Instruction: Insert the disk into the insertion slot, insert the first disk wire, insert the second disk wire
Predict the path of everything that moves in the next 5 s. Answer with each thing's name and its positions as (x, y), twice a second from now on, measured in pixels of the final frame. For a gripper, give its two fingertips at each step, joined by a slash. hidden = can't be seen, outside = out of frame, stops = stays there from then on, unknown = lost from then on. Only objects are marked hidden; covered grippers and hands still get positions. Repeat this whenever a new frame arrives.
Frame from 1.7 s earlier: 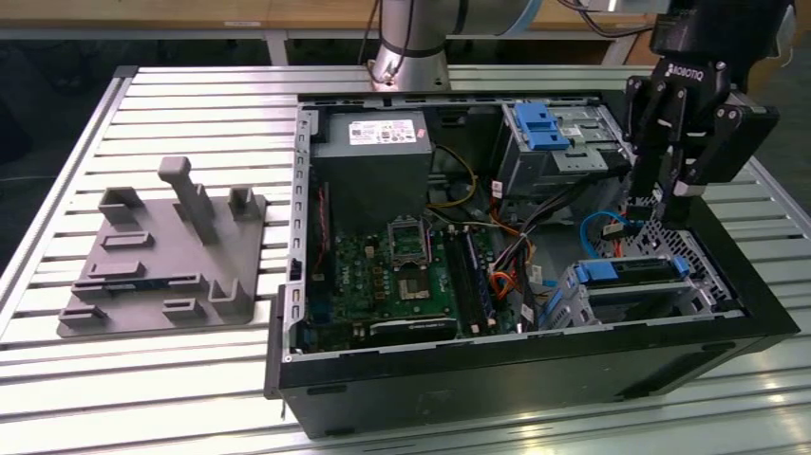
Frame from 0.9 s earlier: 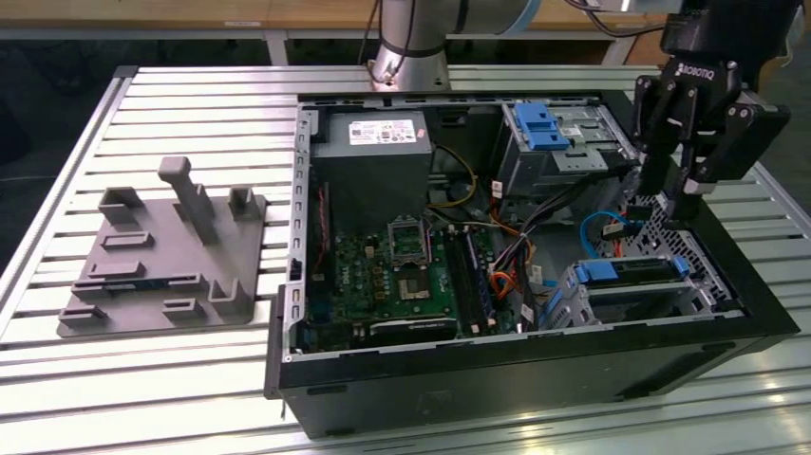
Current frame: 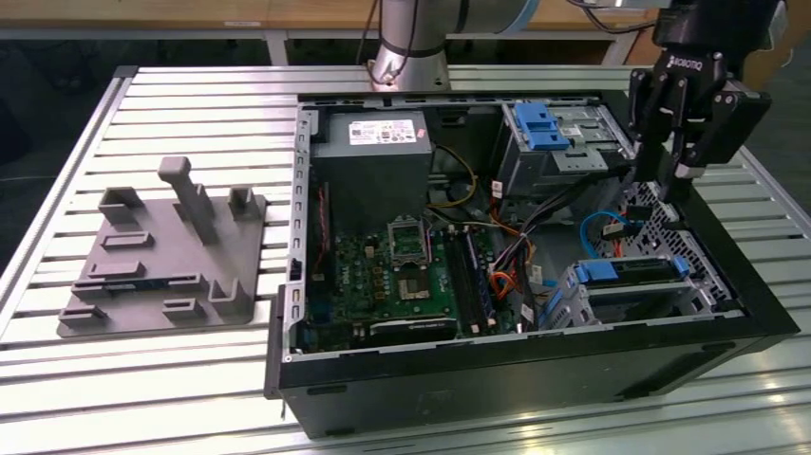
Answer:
gripper: (643, 185)/(670, 204) (641, 189)/(667, 207) (636, 194)/(662, 213) (633, 198)/(657, 217) (633, 200)/(656, 218) (634, 206)/(649, 217) stops

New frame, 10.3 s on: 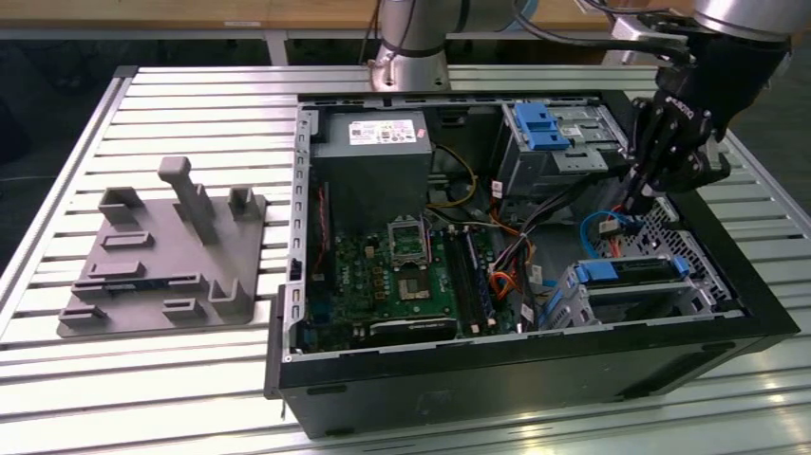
black disk power connector with colored wires: (632, 206) (637, 209) (642, 215) (646, 221) (646, 221) (645, 220) (642, 213) stops
gripper: (631, 208)/(634, 212) (636, 209)/(639, 214) (642, 217)/(645, 221) (646, 223)/(649, 227) (647, 225)/(650, 229) (646, 222)/(649, 227) (640, 213)/(643, 218) stops

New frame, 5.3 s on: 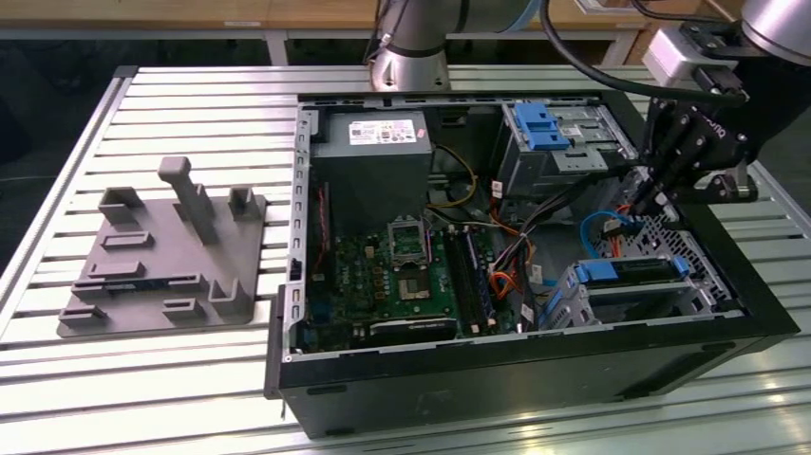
black disk power connector with colored wires: (641, 207) (646, 217) (651, 226) (656, 235) (660, 243) (660, 243) stops
gripper: (640, 209)/(643, 214) (648, 221)/(651, 227) (653, 231)/(656, 236) (659, 241)/(662, 246) (662, 246)/(665, 252) stops

